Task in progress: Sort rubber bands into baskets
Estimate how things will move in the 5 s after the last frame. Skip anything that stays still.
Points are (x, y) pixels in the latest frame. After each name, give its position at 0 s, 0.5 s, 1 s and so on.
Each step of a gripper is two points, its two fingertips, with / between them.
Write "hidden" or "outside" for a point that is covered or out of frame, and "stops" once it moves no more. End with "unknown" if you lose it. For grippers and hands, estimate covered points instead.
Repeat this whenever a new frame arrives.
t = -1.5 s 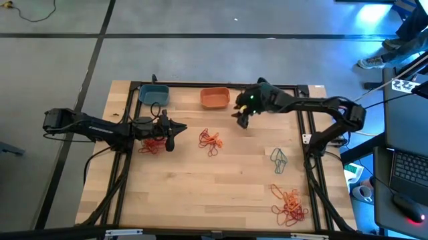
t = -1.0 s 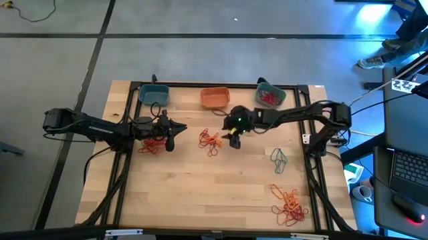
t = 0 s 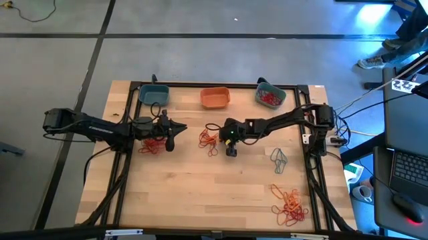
orange rubber band: (218, 142) (220, 124) (222, 106) (224, 93) (223, 96) (222, 99) stops
orange rubber band: (213, 137) (213, 137) (213, 137) (213, 137) (213, 137) (213, 137) (213, 137) (213, 137) (213, 137) (223, 130) (225, 111)
robot's right gripper: (220, 141)/(220, 140) (222, 123)/(222, 122) (222, 101)/(223, 100) (223, 93)/(224, 92) (221, 98)/(226, 91) (216, 122)/(217, 114) (218, 135)/(218, 127) (216, 137)/(216, 131) (217, 134)/(217, 134) (226, 123)/(226, 123) (222, 103)/(222, 103)

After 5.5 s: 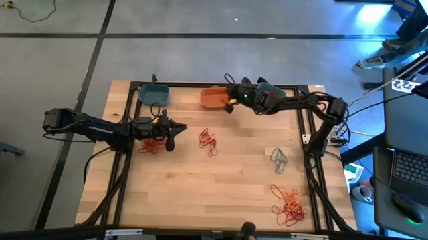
orange rubber band: (218, 90) (218, 98) stops
orange rubber band: (211, 138) (211, 138) (211, 138) (211, 138) (211, 138) (210, 133) (217, 121) (220, 109) (218, 104) stops
robot's right gripper: (224, 92)/(225, 90) (222, 103)/(227, 95) (216, 133)/(216, 125) (215, 138)/(215, 132) (212, 135)/(212, 134) (214, 129)/(214, 129) (219, 116)/(219, 116) (224, 97)/(224, 97) (224, 98)/(227, 95) (216, 130)/(216, 124) (216, 155)/(215, 148)

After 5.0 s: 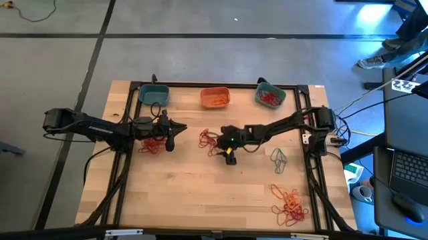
red rubber band: (212, 149) (212, 149) (212, 149) (214, 151) (221, 149) (236, 142) (245, 128) (251, 114) (259, 105) (267, 95) (267, 96)
red rubber band: (209, 142) (209, 142) (209, 142) (209, 142) (211, 142) (217, 141) stops
red rubber band: (206, 141) (206, 141) (206, 141) (206, 141) (208, 143) (213, 144) stops
robot's right gripper: (216, 155)/(215, 148) (215, 158)/(214, 151) (216, 154)/(216, 154) (217, 154)/(217, 154) (223, 148)/(223, 148) (236, 137)/(236, 136) (246, 119)/(246, 119) (258, 100)/(259, 100) (271, 90)/(271, 90) (273, 79)/(273, 79) (270, 86)/(270, 86)

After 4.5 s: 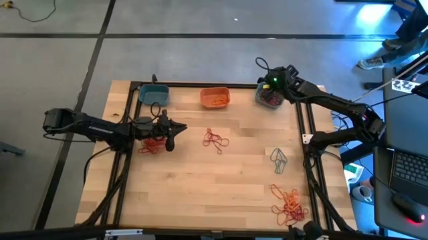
red rubber band: (220, 141) (220, 141) (220, 141) (220, 141) (220, 141) (220, 140) (228, 133) (246, 121) hidden hidden hidden
red rubber band: (215, 143) (215, 143) (215, 143) (215, 143) (215, 143) (215, 143) (218, 140) (223, 136) stops
red rubber band: (208, 137) (208, 137) (208, 137) (208, 137) (208, 137) (208, 137) (211, 135) (218, 132) stops
robot's right gripper: (273, 79)/(273, 79) (270, 86)/(270, 86) (262, 98)/(267, 92) (233, 125)/(234, 118) (226, 140)/(227, 135) (227, 139)/(227, 139) (236, 127)/(236, 127) (256, 102)/(256, 102) (270, 88)/(270, 88) (256, 111)/(258, 109) (258, 116)/(261, 113)

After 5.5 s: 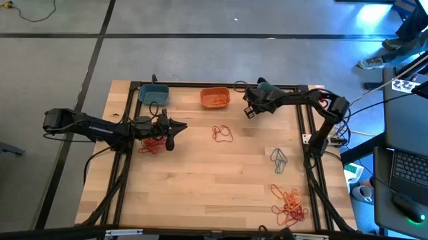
robot's right gripper: (258, 107)/(262, 105) (259, 108)/(262, 106) (259, 109)/(259, 108) (254, 114)/(254, 114) (264, 97)/(264, 97) (274, 88)/(274, 88) (272, 85)/(272, 85) (268, 96)/(273, 92) (239, 115)/(242, 109) (231, 138)/(233, 132) (232, 135)/(233, 132)

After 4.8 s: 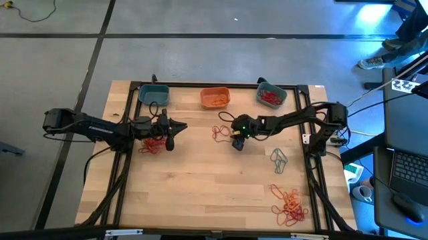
red rubber band: (224, 135) (225, 133) (234, 127) (242, 121) hidden (269, 98) (269, 98) hidden hidden (270, 99) (270, 99)
red rubber band: (219, 131) (219, 131) (227, 127) (236, 123) (241, 121) stops
robot's right gripper: (231, 137)/(233, 133) (234, 129)/(234, 129) (240, 115)/(241, 115) (249, 108)/(249, 108) (266, 91)/(266, 91) (275, 83)/(275, 83) (273, 89)/(273, 88) (268, 98)/(273, 94) (243, 116)/(246, 110) (241, 119)/(244, 114) (240, 121)/(243, 117)

